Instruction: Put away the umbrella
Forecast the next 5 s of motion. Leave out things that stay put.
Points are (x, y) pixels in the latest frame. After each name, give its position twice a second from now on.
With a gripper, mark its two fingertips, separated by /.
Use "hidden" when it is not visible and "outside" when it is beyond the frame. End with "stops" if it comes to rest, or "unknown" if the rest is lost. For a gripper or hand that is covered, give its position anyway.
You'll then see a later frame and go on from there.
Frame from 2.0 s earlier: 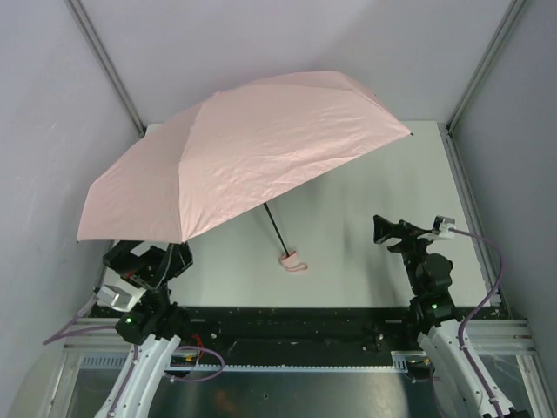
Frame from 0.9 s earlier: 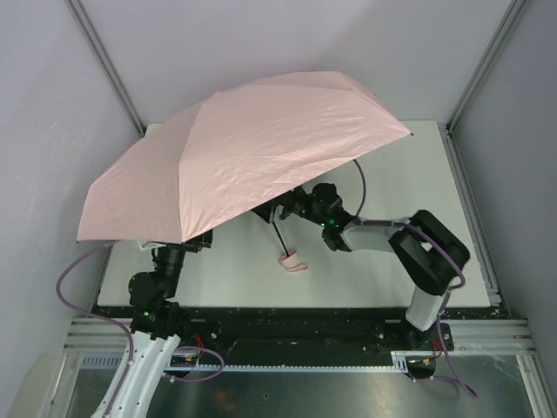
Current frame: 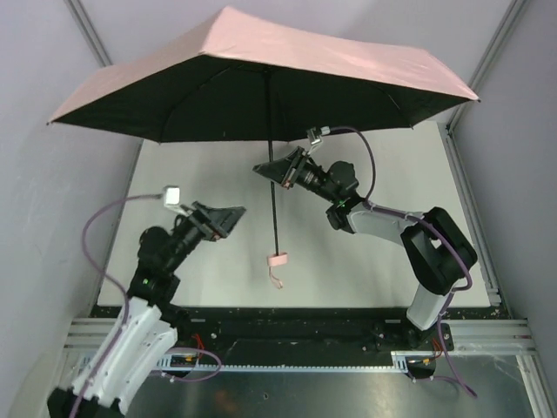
pink umbrella: (264, 94) (283, 91) (301, 95) (307, 101) (311, 109) (314, 113) (310, 121) (299, 145) (295, 121) (297, 141) (300, 137)
robot's left gripper: (231, 210)/(244, 208) (277, 231)/(289, 237) (299, 229)/(307, 234) (308, 234)/(308, 234) (300, 237)/(300, 237) (300, 237)/(301, 237) (301, 235)/(301, 235) (293, 233)/(293, 233) (302, 247)/(302, 247) (301, 220)/(301, 220) (299, 233)/(310, 238)
robot's right gripper: (254, 167)/(255, 167) (270, 171)/(270, 171) (278, 174)/(279, 174) (283, 168)/(291, 168) (295, 122)/(319, 127) (313, 102)/(331, 112) (312, 95)/(319, 100) (284, 109)/(288, 109) (286, 140)/(290, 140) (287, 164)/(291, 164) (291, 153)/(295, 153)

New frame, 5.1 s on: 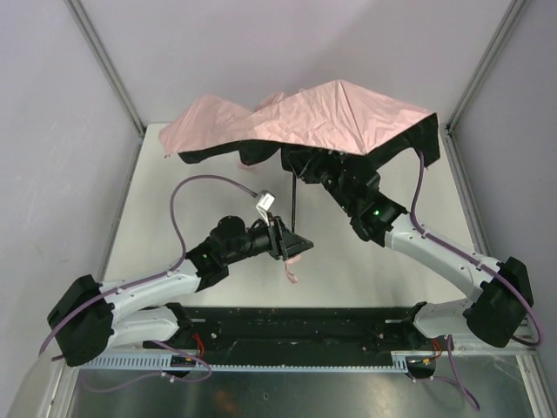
pink umbrella: (301, 134) (286, 150) (279, 169) (313, 149) (334, 151) (327, 164) (325, 163) (326, 163) (330, 165) (328, 173) (321, 183)
robot's left gripper: (305, 239)/(312, 242) (301, 218)/(301, 218) (295, 227)/(295, 227) (283, 251)/(291, 261) (237, 211)/(240, 236) (247, 195)/(263, 198) (289, 176)/(300, 181) (263, 196)/(273, 213) (296, 201)/(298, 202) (268, 218)/(273, 233) (236, 203)/(254, 207)
robot's right gripper: (289, 152)/(294, 152) (272, 169)/(277, 168) (271, 188)/(275, 187) (305, 158)/(309, 157) (324, 151)/(326, 149) (310, 170)/(311, 166) (290, 188)/(293, 184) (308, 177)/(311, 175) (306, 180)/(310, 178) (315, 189)/(318, 186) (310, 193)/(313, 189)

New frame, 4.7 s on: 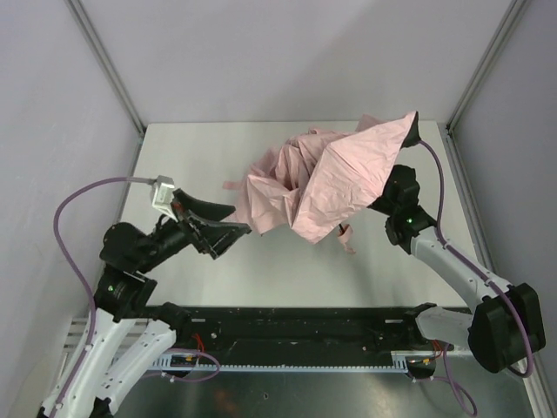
pink umbrella: (324, 179) (319, 186) (313, 189) (310, 191) (309, 193) (308, 194) (304, 196) (302, 197) (304, 202) (309, 203) (293, 189)
robot's left gripper: (236, 207)/(250, 222) (240, 194)/(259, 194) (264, 183)/(275, 190) (241, 186)/(251, 191) (236, 199)/(244, 204) (233, 209)/(244, 215) (253, 194)/(267, 204) (265, 178)/(278, 187) (279, 179)/(285, 191) (276, 191)/(282, 203) (228, 198)/(246, 197)
robot's right gripper: (315, 190)/(318, 186) (303, 199)/(306, 195) (299, 205)/(301, 200) (298, 205)/(301, 201) (299, 206)/(301, 202) (298, 208)/(300, 203) (294, 213)/(296, 208) (292, 215)/(294, 210) (288, 227)/(289, 223) (294, 230)/(294, 225) (306, 195)/(306, 195)

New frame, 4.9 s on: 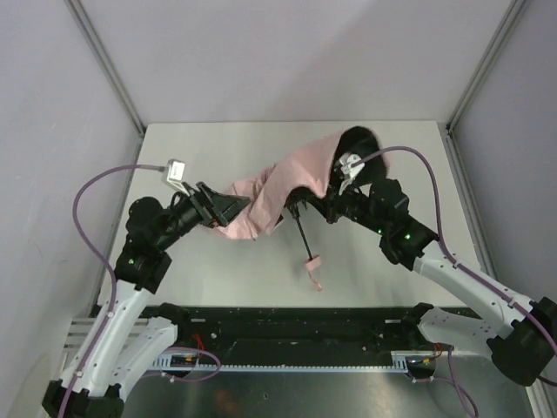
pink umbrella: (296, 186) (274, 209) (274, 209) (276, 210) (280, 201) (283, 195) (283, 194) (284, 193) (278, 182) (270, 167) (271, 172)
robot's left gripper: (232, 197)/(249, 197) (224, 212)/(244, 206) (217, 224)/(236, 215) (209, 224)/(228, 214) (206, 205)/(225, 196) (241, 190)/(250, 188) (262, 182)/(271, 181) (266, 179)/(268, 180) (252, 168)/(255, 169) (247, 161)/(250, 163) (249, 161)/(252, 163)
robot's right gripper: (305, 196)/(305, 196) (305, 210)/(308, 208) (275, 245)/(292, 232) (274, 227)/(275, 226) (290, 213)/(292, 211) (297, 205)/(299, 202) (292, 213)/(294, 209) (290, 233)/(303, 213) (297, 256)/(316, 238) (282, 227)/(293, 221) (244, 248)/(250, 243)

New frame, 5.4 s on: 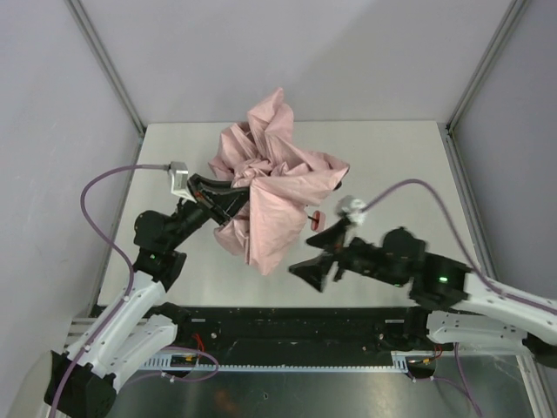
pink umbrella: (273, 183) (272, 180) (271, 176) (264, 170) (260, 164) (250, 158) (240, 154) (243, 156) (254, 164) (257, 170) (263, 179)
robot's left gripper: (251, 182)/(254, 185) (251, 196)/(254, 201) (248, 183)/(251, 188) (241, 172)/(244, 175) (237, 172)/(241, 175) (234, 166)/(238, 169) (229, 164)/(234, 167) (225, 164)/(229, 166) (225, 165)/(228, 167) (228, 169)/(229, 170) (233, 174)/(234, 176)
robot's right gripper: (289, 265)/(305, 240) (327, 211)/(344, 191) (298, 246)/(298, 246) (253, 286)/(260, 268) (310, 228)/(321, 219) (286, 205)/(303, 208) (279, 198)/(290, 198) (286, 202)/(286, 202) (261, 253)/(261, 253) (250, 271)/(250, 271) (253, 276)/(267, 250)

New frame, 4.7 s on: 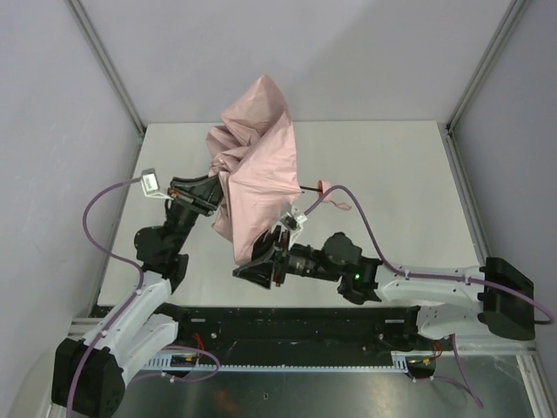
pink umbrella: (259, 171) (266, 185) (278, 211) (273, 216) (269, 215) (265, 193) (261, 192) (263, 197) (273, 191) (281, 188) (276, 195)
robot's left gripper: (228, 168)/(229, 170) (239, 183)/(240, 184) (254, 203)/(254, 207) (256, 212)/(256, 216) (258, 213)/(258, 218) (246, 176)/(246, 178) (242, 170)/(242, 169) (243, 176)/(242, 175) (244, 180)/(243, 179) (262, 191)/(262, 191) (262, 190)/(262, 190)
robot's right gripper: (233, 270)/(236, 260) (292, 282)/(307, 254) (302, 221)/(323, 194) (270, 240)/(284, 211) (260, 241)/(276, 214) (305, 238)/(325, 224) (248, 278)/(248, 278) (244, 252)/(244, 252) (265, 217)/(265, 217) (286, 195)/(286, 195) (280, 212)/(284, 209)

